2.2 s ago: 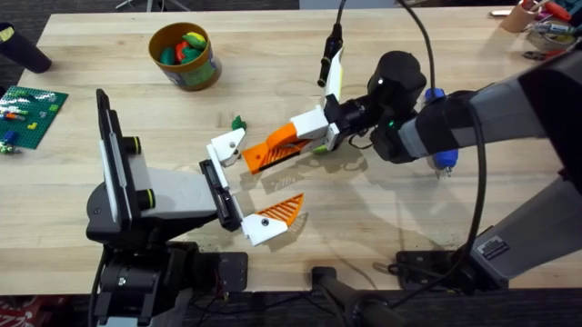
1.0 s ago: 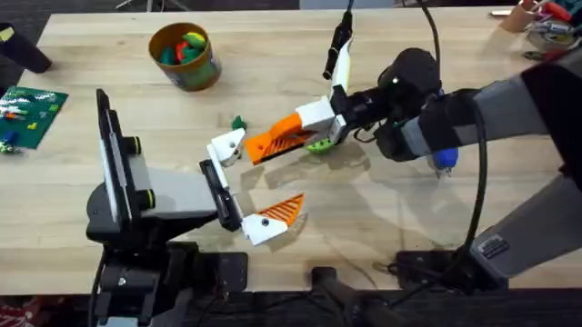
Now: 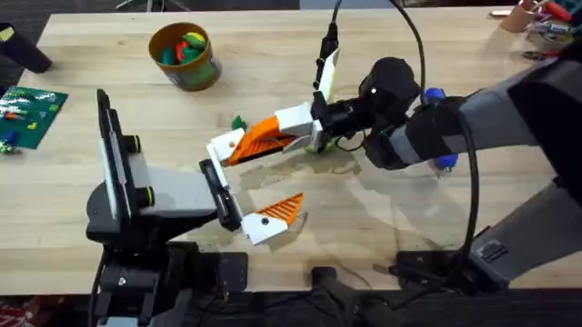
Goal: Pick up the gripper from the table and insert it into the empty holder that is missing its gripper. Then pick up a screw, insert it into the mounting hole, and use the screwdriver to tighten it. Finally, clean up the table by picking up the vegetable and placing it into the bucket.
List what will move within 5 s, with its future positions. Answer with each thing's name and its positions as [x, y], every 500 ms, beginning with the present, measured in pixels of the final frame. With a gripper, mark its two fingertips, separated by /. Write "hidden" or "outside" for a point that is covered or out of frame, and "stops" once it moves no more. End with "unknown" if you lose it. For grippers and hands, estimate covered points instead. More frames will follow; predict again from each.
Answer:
robot's right gripper: [255, 138]/[255, 138] [245, 137]/[245, 137] [243, 134]/[243, 134] [243, 134]/[243, 134] [243, 134]/[243, 134] [243, 134]/[243, 134] [242, 132]/[244, 137] [236, 126]/[246, 147] [263, 95]/[264, 118] [294, 129]/[293, 151] [268, 138]/[274, 156]

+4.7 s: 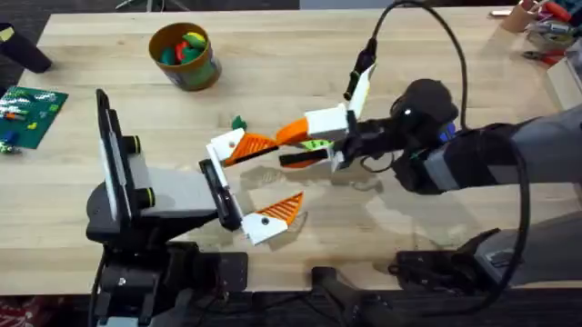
robot's right gripper: [280, 138]/[282, 158] [266, 131]/[272, 148] [266, 132]/[269, 141] [266, 137]/[269, 144] [265, 141]/[265, 141] [261, 137]/[261, 137] [258, 135]/[258, 135] stops

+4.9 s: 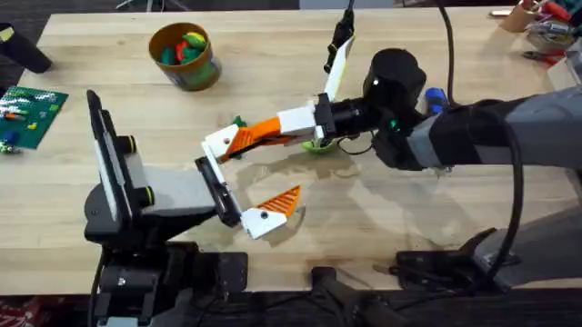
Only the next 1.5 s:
robot's right gripper: [256, 135]/[256, 135] [256, 134]/[256, 134] [255, 134]/[256, 135] [246, 136]/[254, 149]

